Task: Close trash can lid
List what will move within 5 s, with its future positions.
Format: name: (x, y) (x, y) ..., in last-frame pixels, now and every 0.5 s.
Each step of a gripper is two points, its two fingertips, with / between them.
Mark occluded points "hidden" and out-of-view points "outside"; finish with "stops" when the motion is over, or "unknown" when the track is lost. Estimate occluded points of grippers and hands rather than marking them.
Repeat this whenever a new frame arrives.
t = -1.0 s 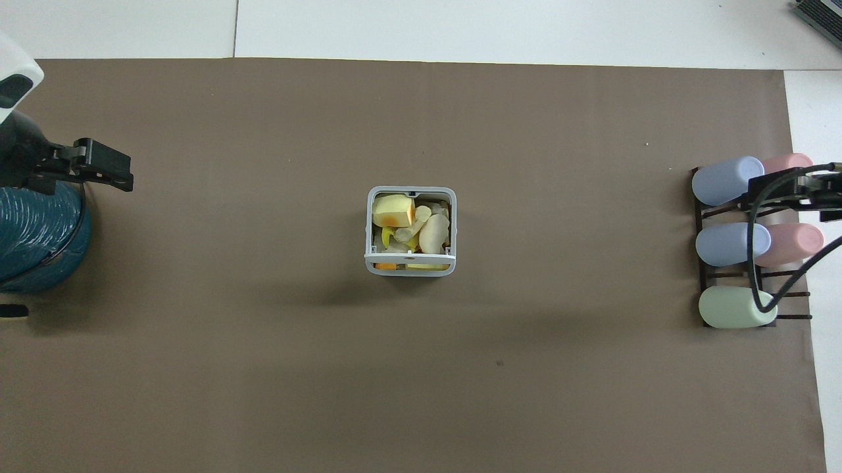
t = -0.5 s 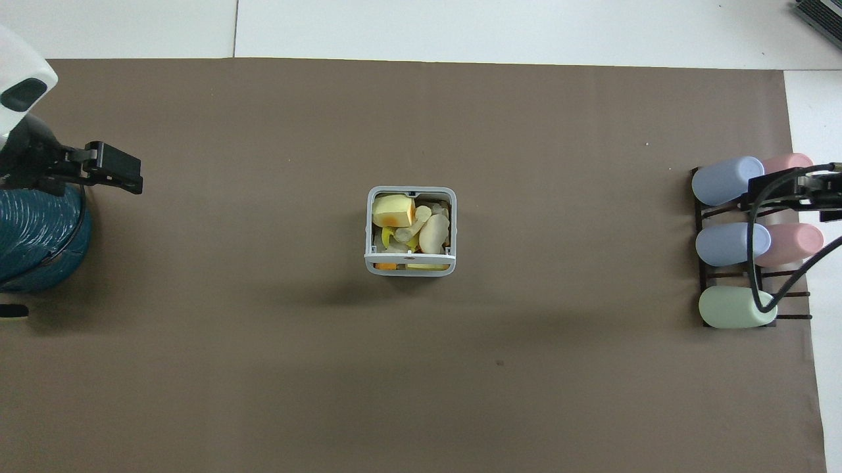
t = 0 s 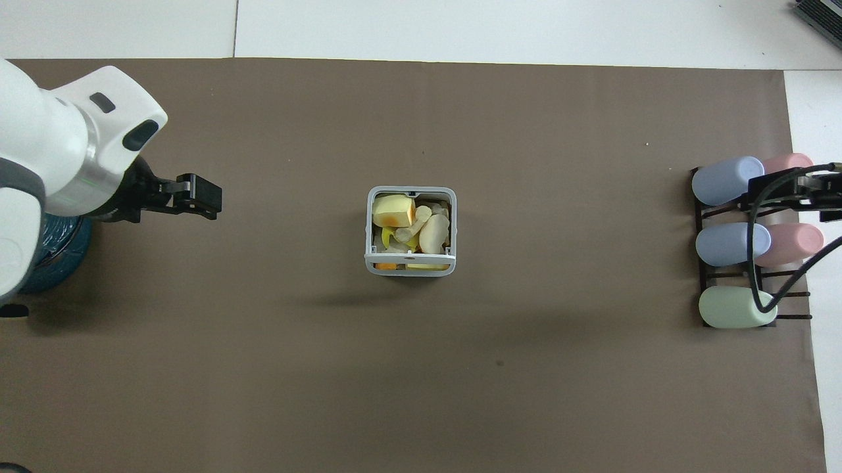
white trash can lid: (410, 260) (410, 260) (410, 260) (410, 260) (410, 256) (410, 242) (410, 231) stops
robot's left gripper: (208, 208)/(136, 212) (302, 248)/(237, 262) (371, 304)/(321, 314) (389, 301)/(378, 304) (405, 272)/(404, 272) (406, 230)/(405, 230) (402, 210)/(402, 210) (406, 205)/(406, 205) (406, 204)/(406, 205) (335, 182)/(334, 183) (216, 182)/(215, 182)

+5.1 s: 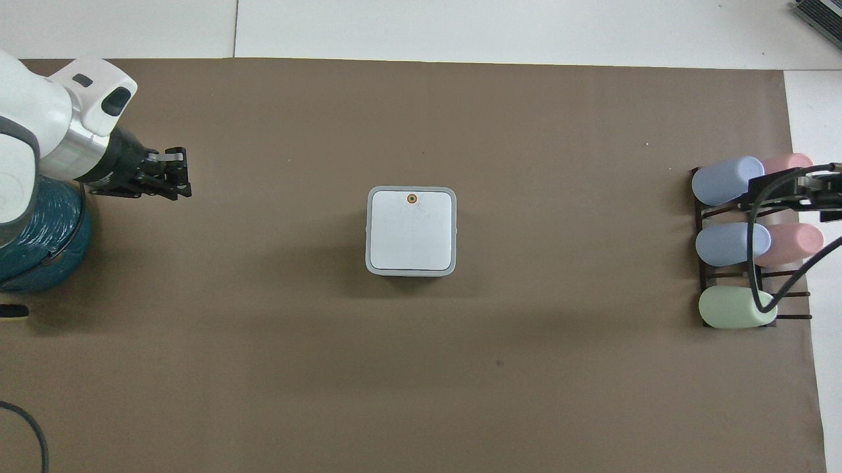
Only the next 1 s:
robot's left gripper: (184, 186)/(176, 189) (130, 199)/(76, 210) (112, 194)/(36, 197)

